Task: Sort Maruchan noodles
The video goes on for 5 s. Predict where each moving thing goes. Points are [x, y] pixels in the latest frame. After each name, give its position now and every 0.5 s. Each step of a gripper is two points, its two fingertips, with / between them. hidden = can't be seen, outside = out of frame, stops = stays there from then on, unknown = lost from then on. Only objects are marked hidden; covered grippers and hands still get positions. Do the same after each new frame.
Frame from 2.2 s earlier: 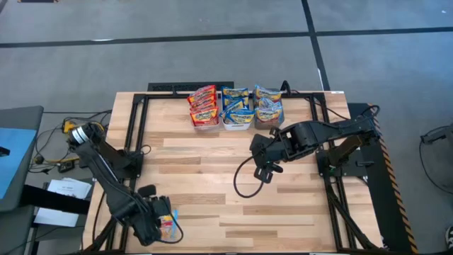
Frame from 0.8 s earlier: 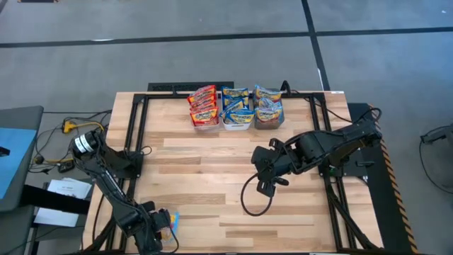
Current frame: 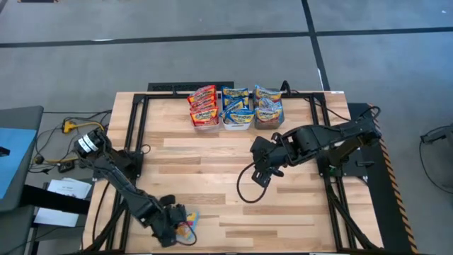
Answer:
light blue Maruchan noodle packet: [185, 225] [207, 209] [214, 196] [215, 192] stops
robot's left gripper: [176, 219]/[176, 219] [198, 206]/[198, 206] [209, 194]/[209, 194] [212, 189]/[212, 189] [214, 186]/[214, 186] [206, 167]/[206, 167] [195, 155]/[195, 155] stops
robot's right gripper: [254, 168]/[259, 159] [266, 159]/[271, 149] [273, 161]/[278, 152] [261, 180]/[265, 171] [246, 191]/[250, 183] [236, 187]/[240, 178] [223, 174]/[228, 165] [219, 183]/[224, 176] [219, 191]/[224, 184] [219, 195]/[225, 189] [222, 194]/[222, 193]

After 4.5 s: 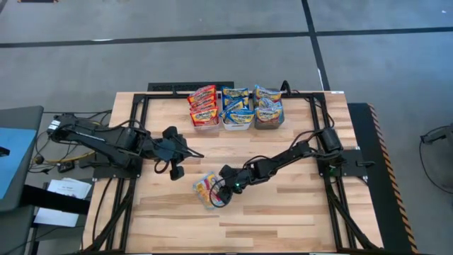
light blue Maruchan noodle packet: [211, 191] [213, 191] [216, 187] [221, 171] [229, 147] hidden hidden [266, 118] stops
robot's left gripper: [192, 154]/[192, 154] [192, 154]/[192, 154] [191, 154]/[191, 154] [191, 143]/[191, 143] [187, 126]/[187, 126] stops
robot's right gripper: [219, 195]/[225, 189] [222, 194]/[222, 193] [226, 190]/[226, 189] [227, 170]/[227, 170] [237, 143]/[237, 143] [264, 120]/[264, 120] [277, 108]/[277, 108] [274, 105]/[274, 105] [273, 107]/[273, 105] [275, 107]/[274, 102] [277, 108]/[276, 102]

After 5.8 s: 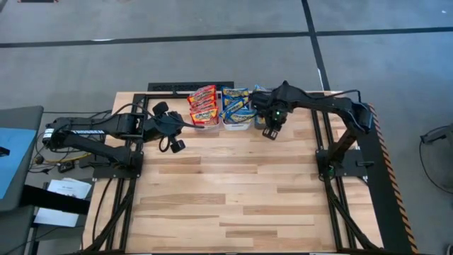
robot's left gripper: [185, 123]/[185, 123] [185, 123]/[185, 123] [185, 123]/[185, 123] [185, 123]/[185, 123] [185, 123]/[185, 123] [185, 123]/[185, 123] [184, 123]/[184, 123] [184, 123]/[184, 123] [184, 123]/[184, 123] [180, 121]/[180, 121] [180, 131]/[180, 131]
robot's right gripper: [275, 128]/[278, 124] [275, 121]/[277, 117] [271, 119]/[274, 115] [273, 123]/[276, 120] [268, 114]/[270, 111] [268, 122]/[270, 119] [269, 120]/[270, 118] [273, 108]/[275, 105] [279, 112]/[282, 110] [279, 104]/[281, 102] [263, 102]/[265, 99]

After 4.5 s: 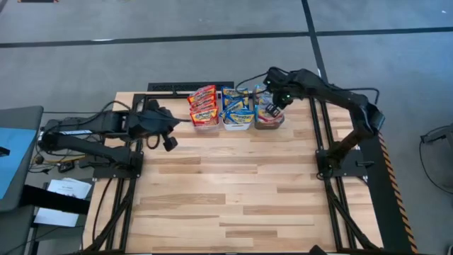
robot's left gripper: [180, 121]/[180, 121] [180, 131]/[180, 131] [183, 145]/[183, 145] [181, 149]/[181, 149] stops
robot's right gripper: [279, 104]/[281, 102] [263, 102]/[265, 99] [259, 115]/[260, 112] [258, 126]/[258, 123] [256, 139]/[257, 136] [266, 149]/[266, 147] [274, 151]/[273, 148] [276, 154]/[276, 151] [278, 140]/[278, 137] [288, 132]/[288, 128] [284, 138]/[284, 135]

